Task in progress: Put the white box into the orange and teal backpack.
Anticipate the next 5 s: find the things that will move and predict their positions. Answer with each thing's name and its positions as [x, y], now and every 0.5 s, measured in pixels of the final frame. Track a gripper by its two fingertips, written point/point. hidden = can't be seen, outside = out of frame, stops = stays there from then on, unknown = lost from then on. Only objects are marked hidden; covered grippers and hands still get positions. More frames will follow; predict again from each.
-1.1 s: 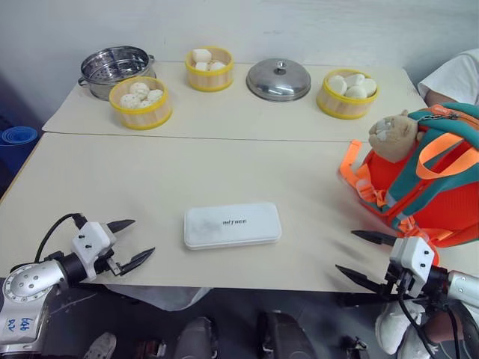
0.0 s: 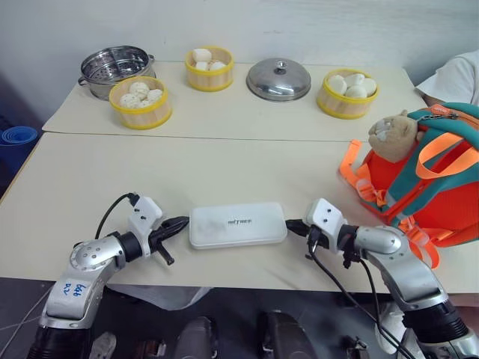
white box: [238, 224] [245, 228] [249, 230] [252, 232] [247, 220] [241, 208] [248, 231] [228, 221] [184, 196] [205, 174] [237, 162]
orange and teal backpack: [430, 179] [432, 182] [434, 183] [436, 185] [436, 185] [436, 185] [430, 178] [415, 171] [356, 177] [334, 181] [342, 177]
tan plush zipper charm: [394, 137] [399, 139] [402, 141] [405, 142] [405, 142] [404, 142] [392, 137] [369, 125] [301, 164] [286, 191] [290, 188]
left gripper: [189, 221]/[189, 218] [200, 220]/[198, 220] [211, 217]/[206, 221] [223, 215]/[215, 222] [225, 212]/[217, 218] [226, 209]/[220, 215] [228, 236]/[223, 235] [211, 226]/[207, 225] [171, 203]/[167, 201] [189, 183]/[184, 178] [261, 161]/[256, 153]
right gripper: [285, 224]/[286, 221] [292, 227]/[293, 224] [297, 230]/[298, 226] [300, 231]/[302, 228] [317, 235]/[327, 225] [334, 239]/[352, 222] [378, 205]/[429, 197] [336, 159]/[367, 156] [307, 201]/[333, 184] [313, 225]/[335, 202] [310, 217]/[334, 197]

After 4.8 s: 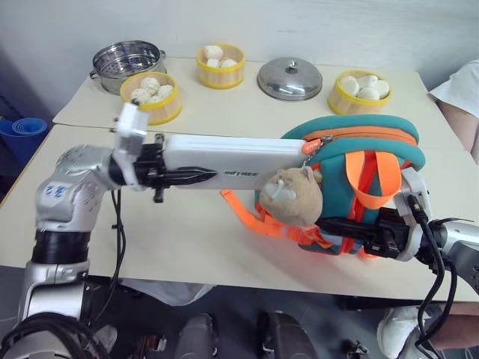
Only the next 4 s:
orange and teal backpack: [341, 181] [344, 171] [339, 167] [335, 168] [332, 171] [321, 167] [331, 169] [333, 163] [335, 164]
tan plush zipper charm: [291, 196] [288, 177] [282, 174] [287, 177] [276, 174] [217, 158] [243, 184] [237, 169] [241, 172]
left gripper: [217, 173]/[212, 165] [326, 144]/[323, 135] [256, 168]/[256, 142] [280, 181]/[276, 153] [271, 169]/[265, 155] [215, 152]/[211, 144] [246, 181]/[242, 174] [233, 169]/[227, 161] [216, 190]/[208, 169]
right gripper: [315, 222]/[337, 200] [303, 210]/[329, 191] [303, 198]/[328, 184] [301, 198]/[326, 185] [298, 199]/[324, 186] [303, 198]/[327, 186] [310, 194]/[335, 183] [313, 190]/[339, 181] [318, 203]/[352, 191]

